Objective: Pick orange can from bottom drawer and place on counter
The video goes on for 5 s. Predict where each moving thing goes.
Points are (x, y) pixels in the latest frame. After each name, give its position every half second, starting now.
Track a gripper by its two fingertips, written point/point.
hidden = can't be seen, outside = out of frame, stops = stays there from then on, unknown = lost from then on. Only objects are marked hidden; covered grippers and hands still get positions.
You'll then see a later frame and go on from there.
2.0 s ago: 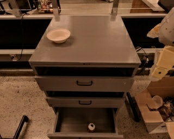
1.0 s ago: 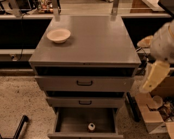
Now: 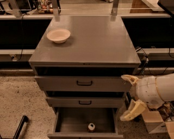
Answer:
robot gripper: (122, 77)/(121, 119) (118, 83)/(118, 122) (115, 90)/(115, 126) (111, 95)/(113, 128) (108, 96)/(111, 129) (103, 102)/(105, 132) (100, 110)/(100, 138) (96, 113)/(95, 138) (93, 115)/(91, 135) (91, 118)/(89, 133) (91, 119)/(89, 134)

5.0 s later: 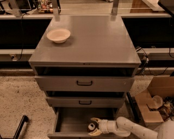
orange can: (91, 128) (91, 127) (91, 127) (91, 126) (92, 126) (94, 121) (96, 117) (101, 111) (104, 106) (107, 101) (107, 97)
robot gripper: (91, 119)/(89, 134) (91, 119)/(89, 132) (91, 119)/(89, 131) (91, 120)/(89, 130) (91, 121)/(89, 129) (93, 116)/(91, 125) (95, 111)/(94, 121) (98, 104)/(100, 115) (102, 99)/(104, 110) (104, 94)/(107, 105) (104, 89)/(108, 102)

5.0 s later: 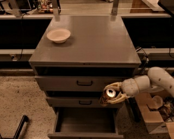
orange can: (107, 97) (107, 89) (104, 74) (96, 60) (88, 51) (86, 44) (85, 44) (86, 45) (86, 45) (85, 43) (85, 42)
robot gripper: (104, 89)/(108, 102) (103, 81)/(109, 94) (99, 65)/(106, 77) (93, 50)/(99, 61) (89, 41)/(93, 51) (88, 35)/(90, 45) (88, 35)/(89, 45) (90, 39)/(89, 47) (90, 39)/(89, 49) (90, 38)/(88, 50) (89, 37)/(88, 52)

